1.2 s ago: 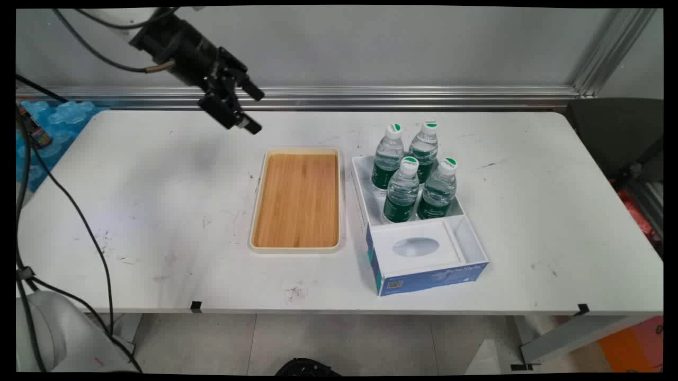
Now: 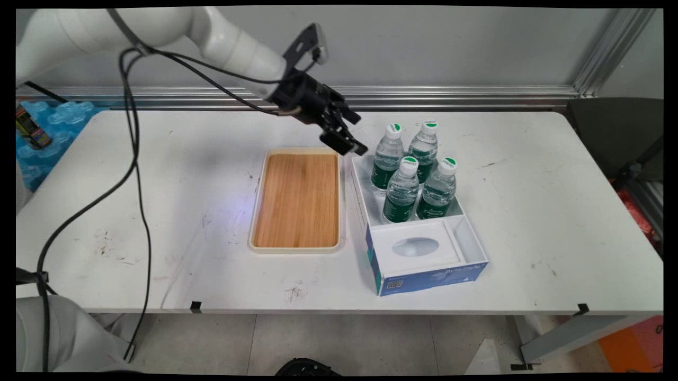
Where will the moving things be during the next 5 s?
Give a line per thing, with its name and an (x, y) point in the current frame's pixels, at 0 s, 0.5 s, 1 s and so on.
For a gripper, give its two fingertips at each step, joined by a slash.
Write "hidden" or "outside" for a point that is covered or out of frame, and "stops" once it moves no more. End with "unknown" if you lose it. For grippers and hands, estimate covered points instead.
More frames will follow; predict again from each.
water bottle with green label: (387, 160) (387, 160) (387, 160) (385, 158) (380, 153) (375, 147) (354, 138) (319, 126) (284, 113) (277, 119) (289, 130)
black robot gripper: (364, 151)/(358, 120) (376, 158)/(370, 128) (387, 164)/(382, 135) (394, 166)/(388, 138) (390, 160)/(384, 131) (386, 153)/(380, 123) (366, 143)/(359, 113) (330, 131)/(324, 101) (294, 118)/(288, 89) (287, 123)/(281, 96) (299, 132)/(293, 106)

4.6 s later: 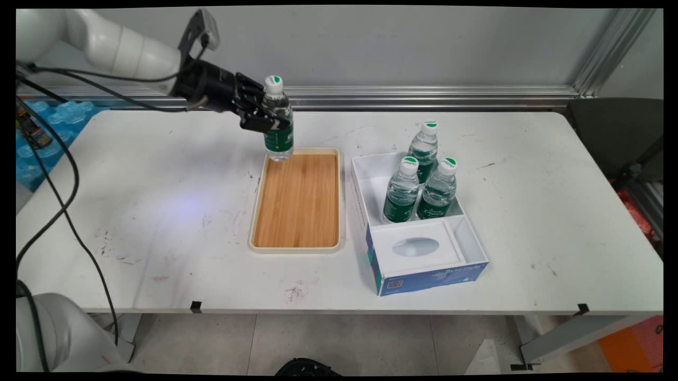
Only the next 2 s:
water bottle with green label: (278, 122) (291, 132) (306, 135) (316, 137) (321, 140)
black robot gripper: (288, 125)/(282, 98) (302, 134)/(296, 108) (316, 138)/(310, 112) (326, 140)/(320, 114) (332, 144)/(326, 117)

